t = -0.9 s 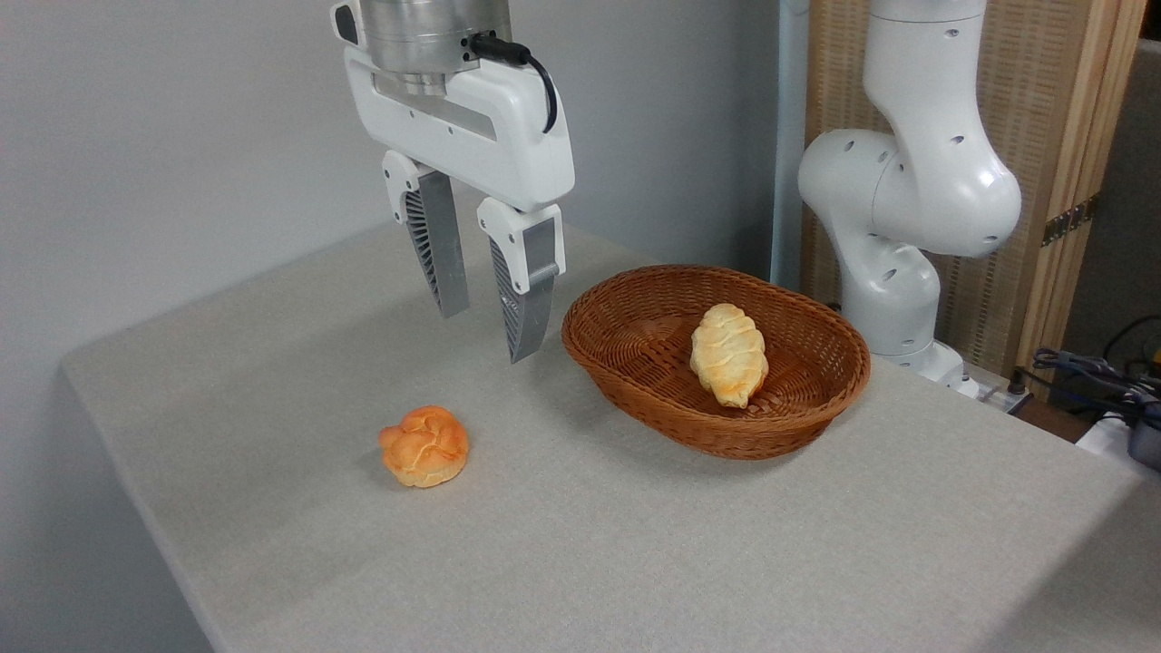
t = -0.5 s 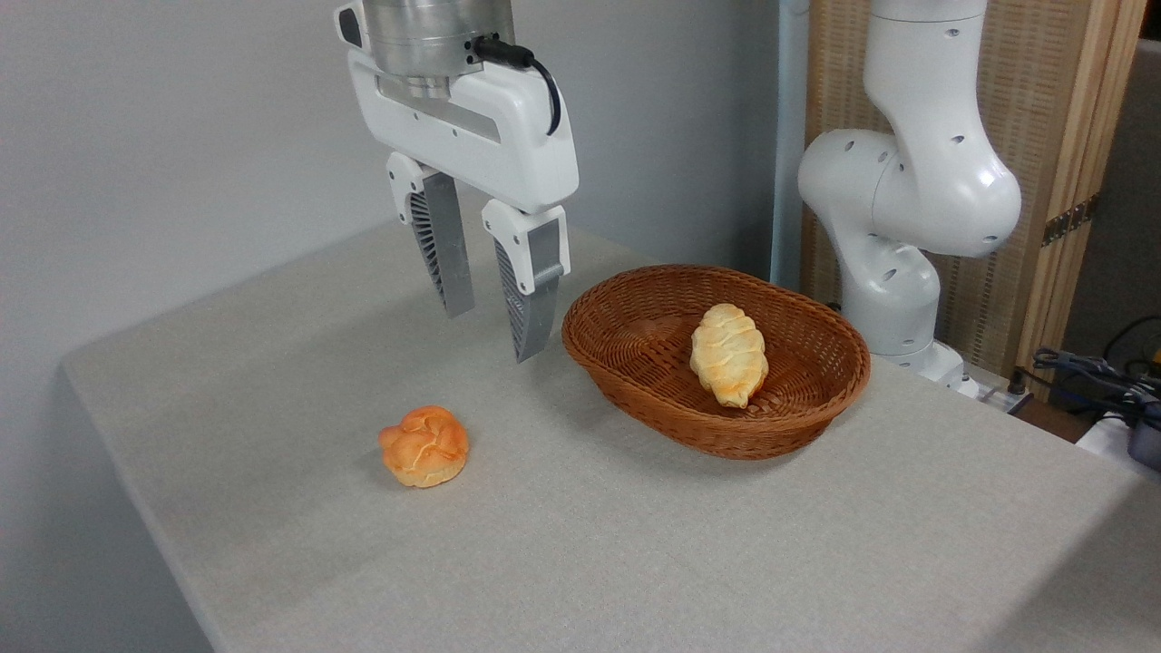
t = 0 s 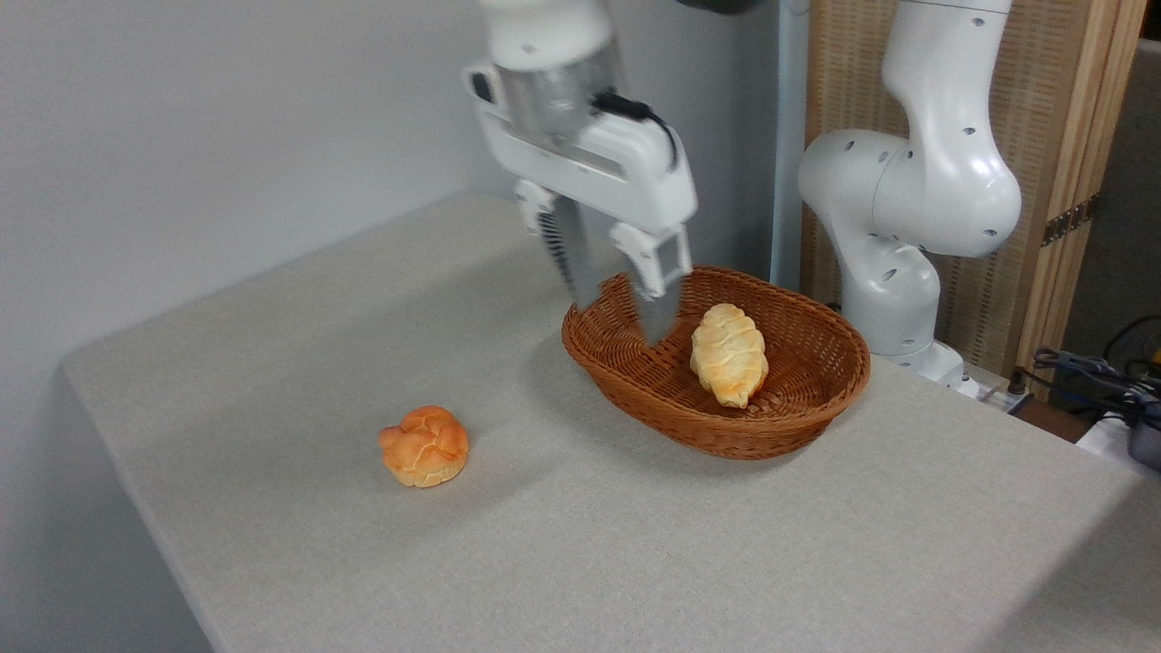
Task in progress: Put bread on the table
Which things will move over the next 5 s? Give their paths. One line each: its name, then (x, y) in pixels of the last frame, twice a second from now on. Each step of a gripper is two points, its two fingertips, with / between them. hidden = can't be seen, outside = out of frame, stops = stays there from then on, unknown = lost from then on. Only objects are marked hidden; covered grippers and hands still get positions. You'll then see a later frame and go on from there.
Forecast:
long braided bread: (729, 355) (729, 355) (728, 355) (727, 355) (725, 357) (723, 356) (694, 325) (607, 315) (459, 368) (512, 508) (506, 517)
robot gripper: (584, 305)/(655, 343) (677, 310)/(746, 339) (681, 330)/(750, 352) (686, 350)/(755, 365) (686, 353)/(750, 368) (697, 353)/(734, 364) (678, 321)/(697, 328) (594, 310)/(608, 319) (452, 359)/(461, 374) (426, 332)/(456, 373) (415, 319)/(461, 363)

